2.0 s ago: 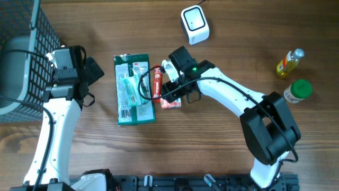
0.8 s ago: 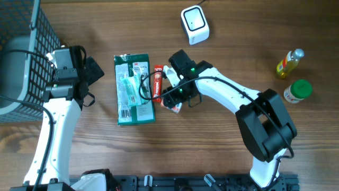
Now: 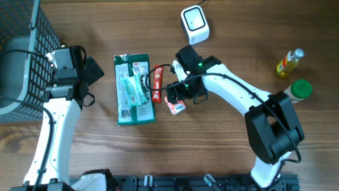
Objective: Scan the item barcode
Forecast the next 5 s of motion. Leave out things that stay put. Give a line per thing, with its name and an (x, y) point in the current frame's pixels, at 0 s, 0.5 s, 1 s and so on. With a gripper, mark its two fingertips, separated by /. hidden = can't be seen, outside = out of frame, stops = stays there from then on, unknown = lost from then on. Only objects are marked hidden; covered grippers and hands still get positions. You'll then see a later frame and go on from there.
small red and white packet: (175, 105) (175, 104) (175, 104) (174, 104) (174, 104) (176, 99) (181, 91) (185, 82) (186, 80) (185, 82) (185, 86)
robot's right gripper: (170, 100)/(186, 95) (177, 100)/(183, 98) (179, 103)/(183, 102) (176, 102)/(183, 100) (175, 101)/(182, 98) (177, 104)/(181, 102) (183, 94)/(183, 94) (191, 79)/(191, 79) (192, 80)/(192, 80) (191, 81)/(191, 81) (188, 87)/(188, 87)

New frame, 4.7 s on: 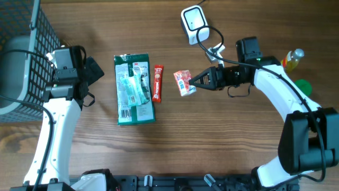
small red and white packet: (185, 83) (184, 87) (184, 92) (185, 90) (194, 63) (210, 22) hidden hidden hidden (238, 85) (244, 95)
robot's right gripper: (190, 83)/(190, 83) (187, 91)/(187, 91) (188, 95)/(188, 95) (188, 94)/(189, 94) (200, 58)/(201, 58) (214, 19)/(214, 19) (199, 18)/(199, 18) (202, 22)/(202, 22) (216, 17)/(217, 17) (243, 69)/(243, 68) (248, 95)/(256, 94)

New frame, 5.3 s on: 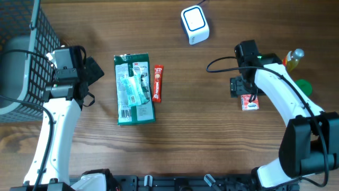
robot's right gripper: (238, 92)/(265, 90) (195, 74)/(206, 77) (148, 93)/(161, 91) (146, 92)/(158, 90) (153, 97)/(161, 95) (168, 98)/(177, 96) (161, 92)/(172, 90) (160, 92)/(172, 91) (162, 92)/(173, 90) (163, 94)/(173, 92) (165, 96)/(171, 95)

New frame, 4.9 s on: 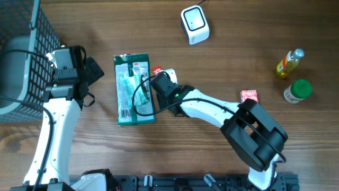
red coffee stick sachet: (163, 84) (159, 82) (138, 87) (136, 97) (140, 103) (140, 103) (140, 103) (140, 102) (139, 102) (139, 102) hidden
robot's right gripper: (164, 96)/(172, 94) (162, 95)/(163, 95) (143, 100)/(144, 99) (137, 106)/(148, 102) (138, 107)/(149, 102) (145, 104)/(155, 100) (144, 108)/(154, 103) (139, 111)/(147, 107) (138, 113)/(146, 108) (140, 108)/(149, 104) (139, 105)/(147, 102)

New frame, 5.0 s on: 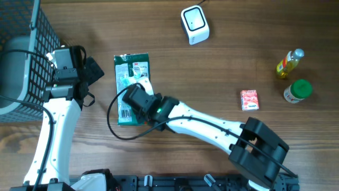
red coffee stick sachet: hidden hidden (139, 102) (139, 102) (139, 102) (140, 102) (140, 101) (140, 92) (141, 81) (165, 74) (189, 69)
robot's right gripper: (139, 105)/(147, 102) (140, 111)/(145, 108) (139, 112)/(148, 108) (139, 113)/(147, 109) (135, 114)/(143, 111) (138, 114)/(145, 111) (138, 113)/(144, 110) (141, 111)/(142, 111) (142, 90)/(142, 90) (170, 93)/(170, 93) (195, 77)/(195, 77)

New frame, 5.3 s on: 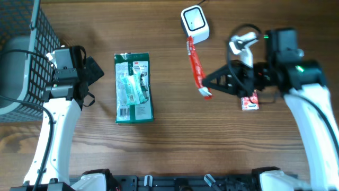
red coffee stick sachet: (198, 67) (225, 85) (225, 84) (219, 76) (215, 78) (214, 77) (216, 49) (213, 25) (209, 22) (207, 26) (214, 33)
robot's right gripper: (205, 82)/(205, 82) (230, 107)/(230, 106) (230, 105)/(230, 104) (220, 90)/(220, 90) (216, 90)/(216, 90) (211, 84)/(211, 84) (218, 58)/(218, 58) (210, 34)/(210, 34) (204, 32)/(205, 32) (201, 35)/(202, 35) (213, 44)/(214, 44)

